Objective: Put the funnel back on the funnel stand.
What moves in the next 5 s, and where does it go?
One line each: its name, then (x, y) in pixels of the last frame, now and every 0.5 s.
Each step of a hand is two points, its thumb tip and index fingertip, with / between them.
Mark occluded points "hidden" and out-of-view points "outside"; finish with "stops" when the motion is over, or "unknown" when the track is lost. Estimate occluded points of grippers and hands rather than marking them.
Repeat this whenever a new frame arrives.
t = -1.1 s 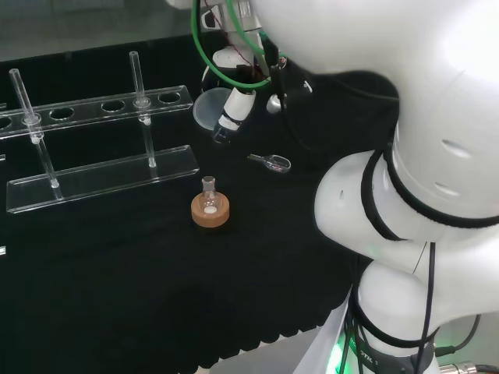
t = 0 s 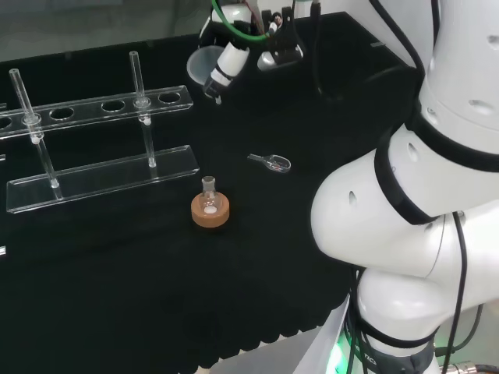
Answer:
translucent plastic funnel: (208, 69) (189, 51) (174, 55) (169, 55) (162, 54) (156, 55) (159, 55) (163, 65) (166, 75) (165, 85) (168, 90)
robot hand: (211, 93)/(204, 59) (192, 74)/(185, 42) (178, 76)/(172, 44) (172, 76)/(166, 45) (165, 75)/(160, 44) (159, 78)/(154, 46) (162, 77)/(157, 46) (165, 86)/(160, 55) (169, 96)/(164, 64) (161, 94)/(153, 67) (153, 88)/(150, 63)

